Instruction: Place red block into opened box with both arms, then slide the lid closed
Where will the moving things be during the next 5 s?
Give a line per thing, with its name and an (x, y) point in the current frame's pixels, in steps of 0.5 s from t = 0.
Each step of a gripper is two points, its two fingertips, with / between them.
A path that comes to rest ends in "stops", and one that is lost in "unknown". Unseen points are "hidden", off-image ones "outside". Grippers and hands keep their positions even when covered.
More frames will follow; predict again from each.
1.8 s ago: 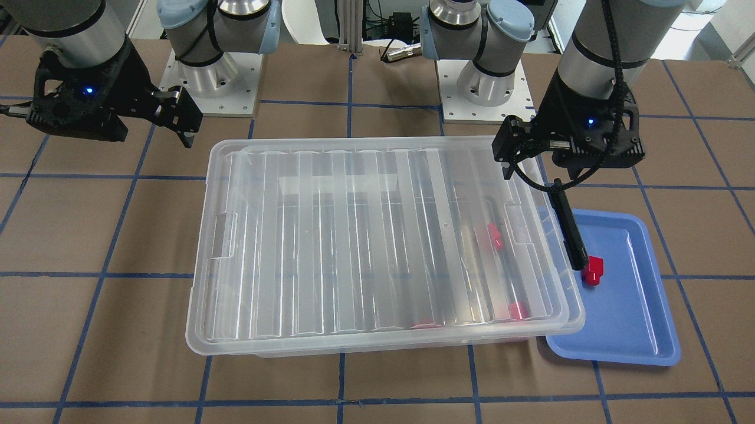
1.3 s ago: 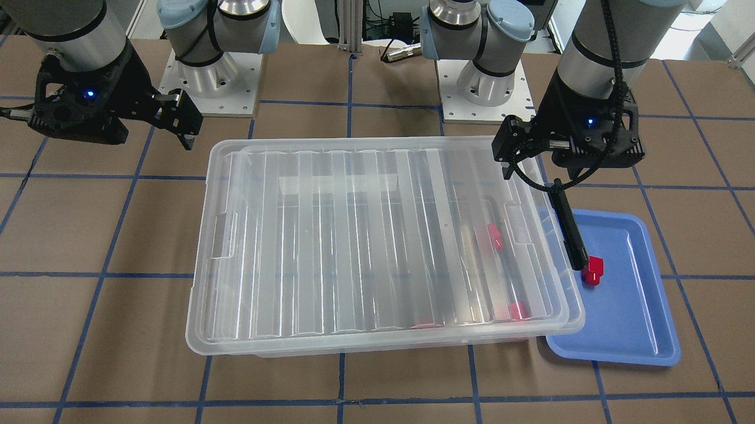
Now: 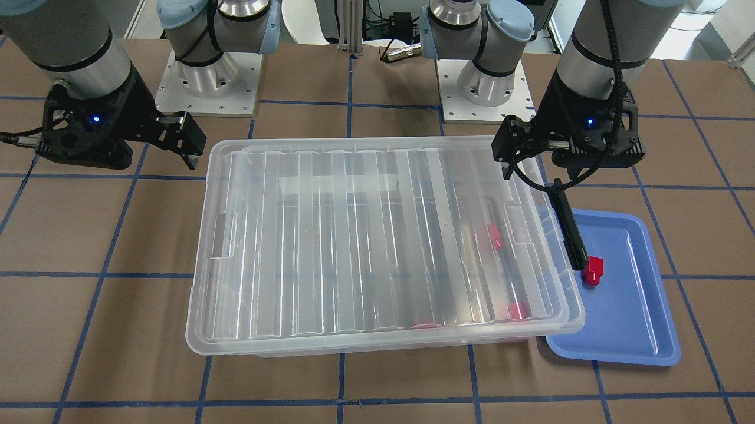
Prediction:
clear plastic box lid: (372, 240) (372, 240) (372, 240) (372, 240) (372, 240) (364, 241) (351, 241) (333, 242) (313, 243) (296, 244) (280, 244)
robot's right gripper: (193, 163)/(133, 157) (201, 202)/(144, 197) (214, 238)/(160, 234) (215, 253)/(162, 249) (213, 256)/(160, 252) (207, 259)/(154, 254) (191, 261)/(137, 254) (170, 262)/(117, 255) (150, 262)/(95, 256) (130, 263)/(74, 256) (109, 261)/(52, 255)

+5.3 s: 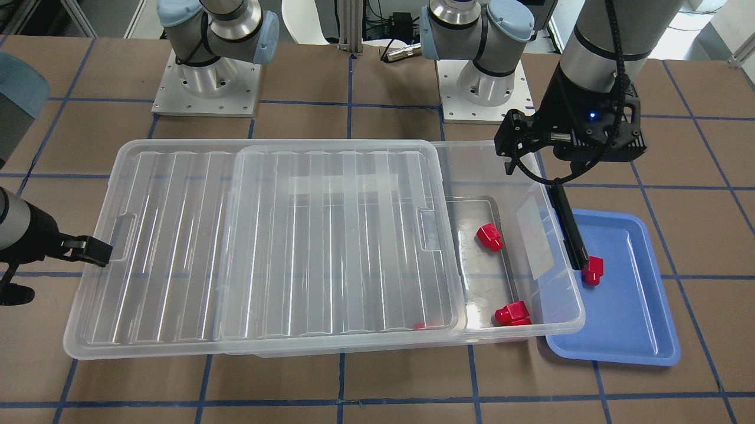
red block: (592, 271) (592, 271) (592, 271) (592, 271) (592, 271) (592, 271) (596, 271) (625, 268) (609, 249) (575, 224) (525, 234)
robot's left gripper: (570, 171)/(510, 170) (625, 177)/(566, 174) (690, 191)/(639, 186) (682, 226)/(638, 218) (647, 262)/(609, 251) (622, 276)/(586, 264) (606, 278)/(580, 269) (623, 276)/(609, 271) (662, 246)/(645, 241) (584, 224)/(566, 220) (528, 233)/(510, 230)
robot's right gripper: (102, 260)/(45, 254) (97, 259)/(39, 253) (94, 259)/(35, 253) (83, 249)/(21, 243) (71, 209)/(4, 200) (74, 191)/(7, 181) (72, 184)/(5, 175) (82, 175)/(16, 166) (99, 170)/(35, 163) stops

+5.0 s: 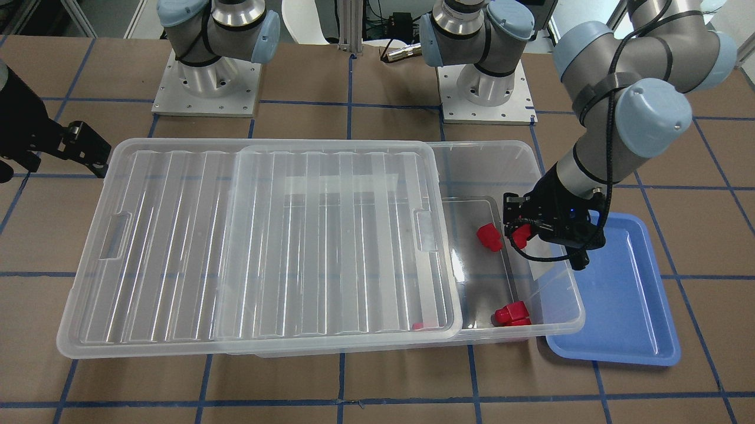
red block: (521, 234) (495, 242) (487, 248) (480, 253) (475, 257) (472, 257) stops
robot's left gripper: (525, 235)/(508, 231) (499, 243)/(483, 240) (487, 250)/(472, 248) (483, 256)/(468, 253) (485, 258)/(465, 254) (503, 260)/(469, 255) (539, 243)/(494, 238) (549, 201)/(492, 193) (549, 189)/(491, 180) stops
robot's right gripper: (102, 173)/(39, 166) (102, 176)/(39, 169) (102, 177)/(40, 171) (103, 177)/(40, 171) (97, 179)/(34, 172) (90, 196)/(28, 191) (61, 227)/outside (63, 248)/(4, 248) (78, 246)/(22, 247) (85, 246)/(30, 246) (89, 246)/(34, 247)

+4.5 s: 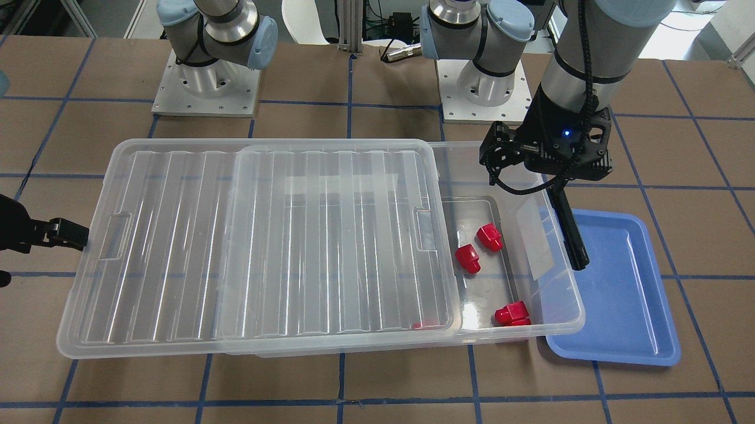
clear plastic box lid: (265, 244) (275, 244) (285, 244) (302, 243) (327, 242) (349, 241) (369, 240) stops
robot's right gripper: (84, 246)/(30, 246) (89, 246)/(34, 247) (101, 248)/(47, 249) (121, 251)/(68, 251) (149, 254)/(96, 254) (183, 254)/(131, 253) (195, 254)/(144, 253) (182, 246)/(126, 244) (173, 180)/(113, 175) (205, 155)/(147, 147) (206, 148)/(149, 140)

